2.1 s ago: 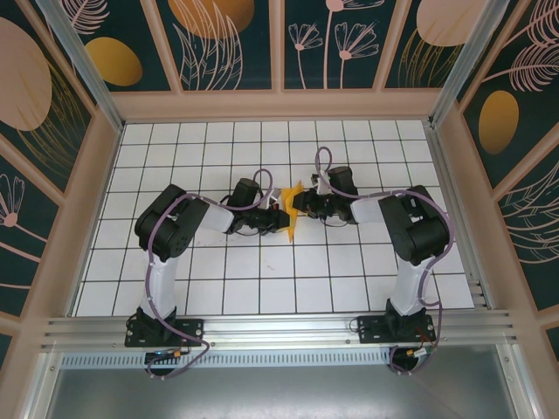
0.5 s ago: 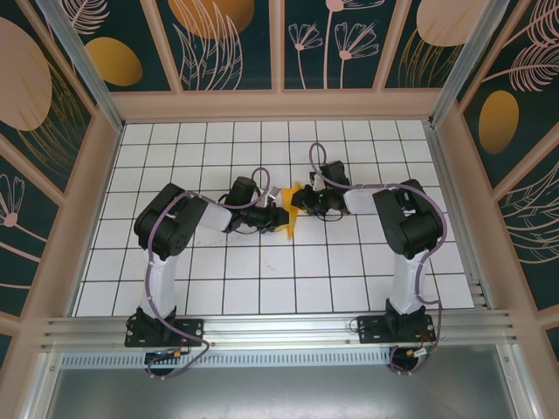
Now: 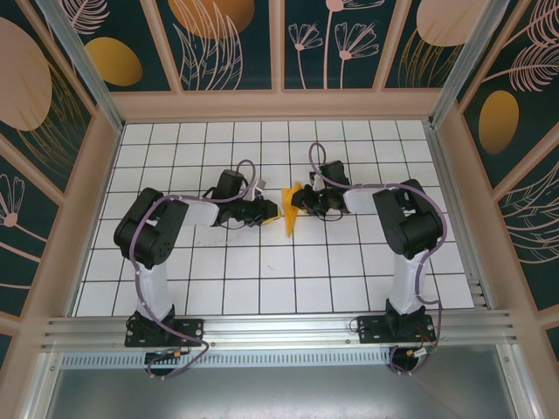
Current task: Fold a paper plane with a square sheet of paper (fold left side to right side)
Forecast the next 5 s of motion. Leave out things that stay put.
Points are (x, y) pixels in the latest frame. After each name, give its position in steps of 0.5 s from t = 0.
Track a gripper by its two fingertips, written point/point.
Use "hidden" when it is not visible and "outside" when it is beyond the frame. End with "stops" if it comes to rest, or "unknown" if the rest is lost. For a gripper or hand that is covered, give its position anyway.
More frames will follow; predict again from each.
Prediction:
robot's left gripper: (278, 216)/(281, 214) (285, 200)/(286, 199) stops
robot's right gripper: (292, 203)/(296, 206) (292, 204)/(296, 206) (292, 203)/(296, 206) (292, 196)/(297, 198) (280, 218)/(285, 220) (280, 222)/(285, 224) (281, 225)/(287, 227) (281, 225)/(286, 227) (281, 227)/(286, 229) (280, 221)/(286, 223) (282, 232)/(288, 234)

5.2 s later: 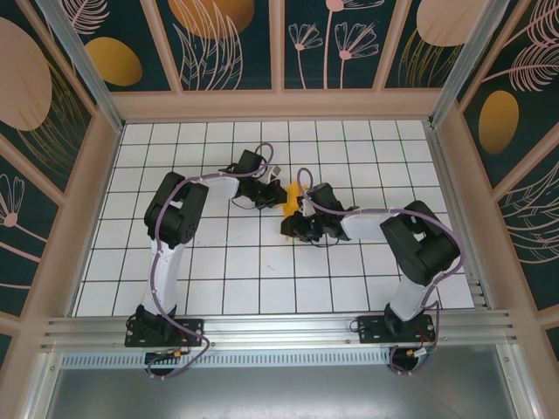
robot's right gripper: (281, 231)/(287, 233) (280, 232)/(286, 234) (281, 233)/(286, 235) (280, 237)/(285, 239) (286, 227)/(291, 229) (293, 192)/(299, 194) (297, 195)/(308, 201) (293, 195)/(301, 200) (294, 195)/(298, 197) (296, 199)/(299, 201) (296, 199)/(299, 201)

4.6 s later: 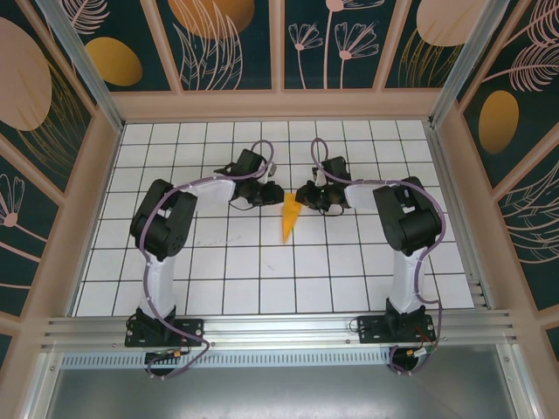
robot's left gripper: (277, 200)/(283, 199) (291, 213)/(296, 213) (290, 228)/(295, 228) (291, 230)/(295, 229) stops
robot's right gripper: (296, 199)/(299, 201) (296, 199)/(299, 201) (296, 199)/(299, 201) (299, 194)/(306, 198) (293, 202)/(296, 204) (289, 211)/(292, 212) (291, 209)/(294, 210) (297, 192)/(301, 193) (310, 176)/(314, 177) (293, 204)/(295, 206) (293, 203)/(296, 204)

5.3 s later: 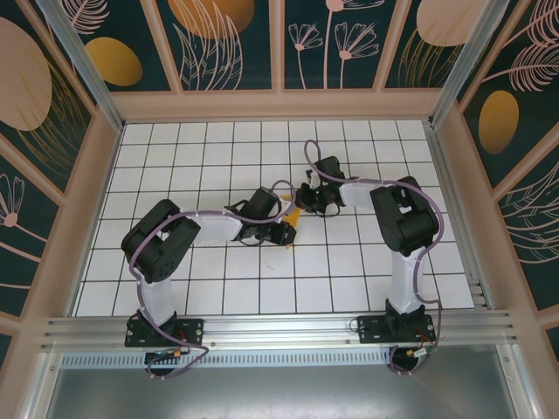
robot's left gripper: (290, 238)/(294, 239) (286, 252)/(290, 253) (285, 238)/(289, 239) (296, 237)/(299, 237) (295, 243)/(298, 243) (294, 247)/(297, 248) (293, 253)/(296, 254) (290, 243)/(294, 245) (257, 206)/(274, 209) (233, 194)/(257, 194) (227, 191)/(252, 190)
robot's right gripper: (292, 204)/(295, 205) (292, 204)/(295, 205) (292, 204)/(295, 205) (292, 204)/(295, 205) (292, 204)/(295, 205) (292, 204)/(295, 205) (292, 204)/(295, 205) (290, 200)/(296, 202) (298, 178)/(312, 182) (290, 214)/(302, 216) (295, 211)/(296, 211)

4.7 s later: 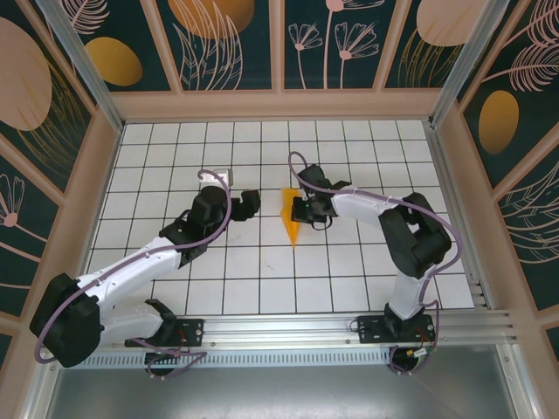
orange paper plane: (292, 212) (293, 216) (295, 217) (296, 217) (286, 196) (279, 179) stops
robot's left gripper: (230, 192)/(254, 192) (226, 190)/(252, 189) (224, 190)/(252, 188) (221, 188)/(251, 186) (216, 188)/(246, 187) (202, 192)/(234, 191) (202, 193)/(234, 192) (202, 193)/(235, 193) (194, 191)/(226, 187) (147, 200)/(179, 188) (141, 205)/(173, 195)
robot's right gripper: (297, 217)/(298, 217) (298, 219)/(299, 219) (304, 210)/(317, 212) (295, 226)/(307, 226) (293, 217)/(295, 217) (277, 185)/(279, 185) (280, 191)/(283, 191) (278, 191)/(286, 191) (289, 178)/(307, 176) (367, 186)/(400, 194) (379, 201)/(409, 208)

